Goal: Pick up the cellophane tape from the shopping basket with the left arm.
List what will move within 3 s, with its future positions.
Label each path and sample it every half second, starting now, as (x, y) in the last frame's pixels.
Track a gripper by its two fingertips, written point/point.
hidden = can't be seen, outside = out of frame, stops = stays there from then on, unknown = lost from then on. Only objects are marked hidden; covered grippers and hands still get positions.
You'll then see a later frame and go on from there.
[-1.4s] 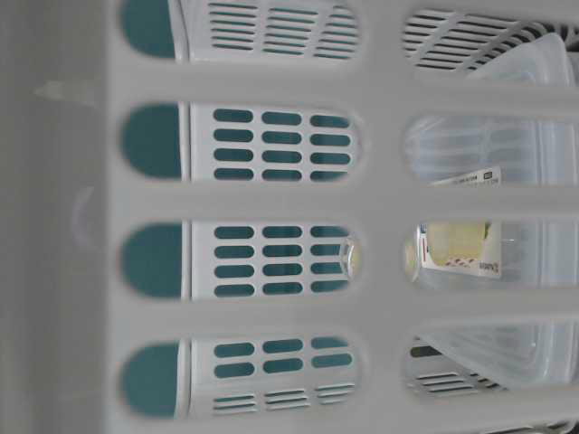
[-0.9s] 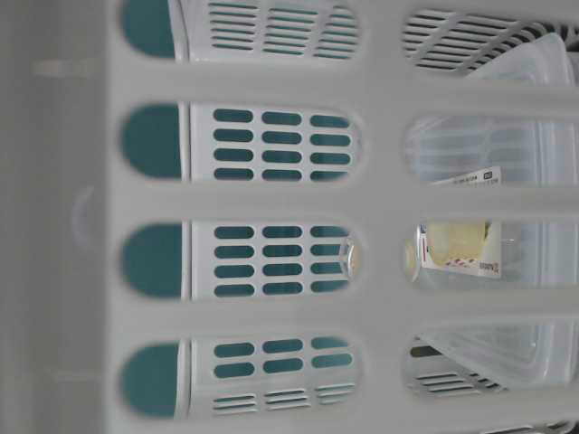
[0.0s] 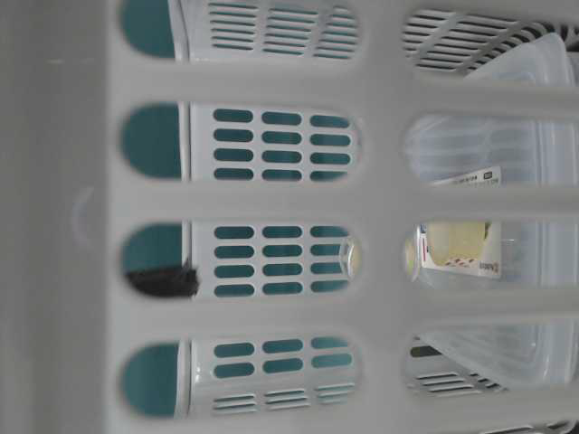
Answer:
black robot gripper: (198, 284)/(191, 269) (305, 261)/(292, 248) (411, 237)/(394, 227) (478, 230)/(462, 222) (500, 231)/(489, 226) outside outside

